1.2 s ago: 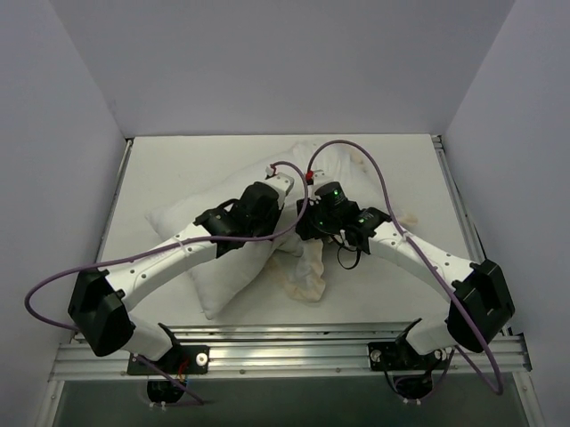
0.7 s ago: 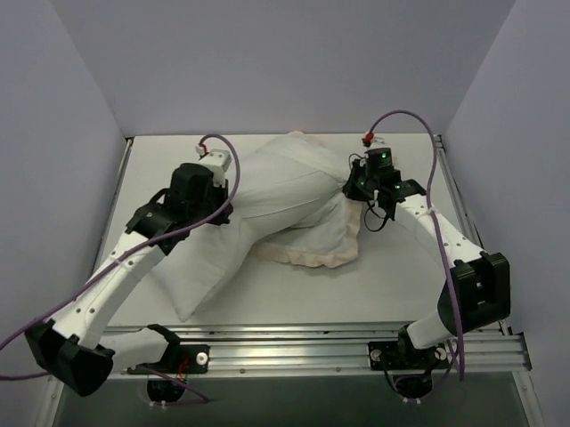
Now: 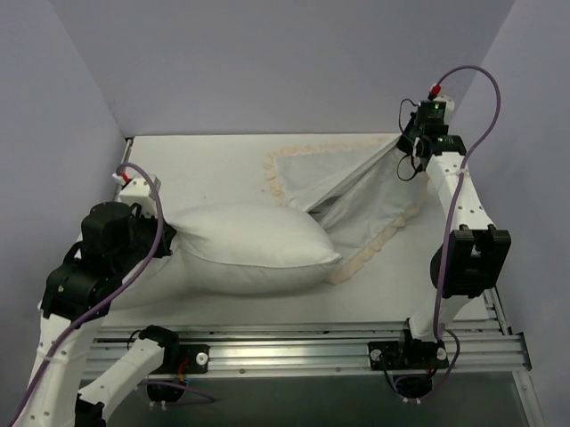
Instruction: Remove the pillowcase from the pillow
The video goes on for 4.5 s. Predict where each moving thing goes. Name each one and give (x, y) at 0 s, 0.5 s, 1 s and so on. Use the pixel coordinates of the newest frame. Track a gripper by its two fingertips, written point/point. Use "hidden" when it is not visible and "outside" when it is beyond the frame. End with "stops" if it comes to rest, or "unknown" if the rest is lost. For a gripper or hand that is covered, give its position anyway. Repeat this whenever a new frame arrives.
white pillow: (214, 254) (221, 177) (210, 173) (170, 172) (184, 222) (185, 231) stops
gray pillowcase with cream trim: (352, 197) (387, 127) (374, 170) (372, 139) (357, 202) (350, 225) stops
robot's left gripper: (175, 229)/(175, 229) (185, 155)/(185, 155) (201, 138)/(202, 138) (178, 143)/(178, 143) (186, 203)/(186, 203) (175, 208)/(207, 200) (108, 185)/(149, 176) outside/(50, 199) outside/(28, 223) outside/(41, 213)
robot's right gripper: (403, 143)/(403, 143) (431, 80)/(432, 80) (387, 158)/(388, 158) (412, 94)/(412, 94) (331, 226)/(331, 226) (310, 246)/(336, 242) (378, 161)/(417, 167) (479, 167)/(528, 184) (481, 178)/(531, 195) (482, 179)/(532, 196)

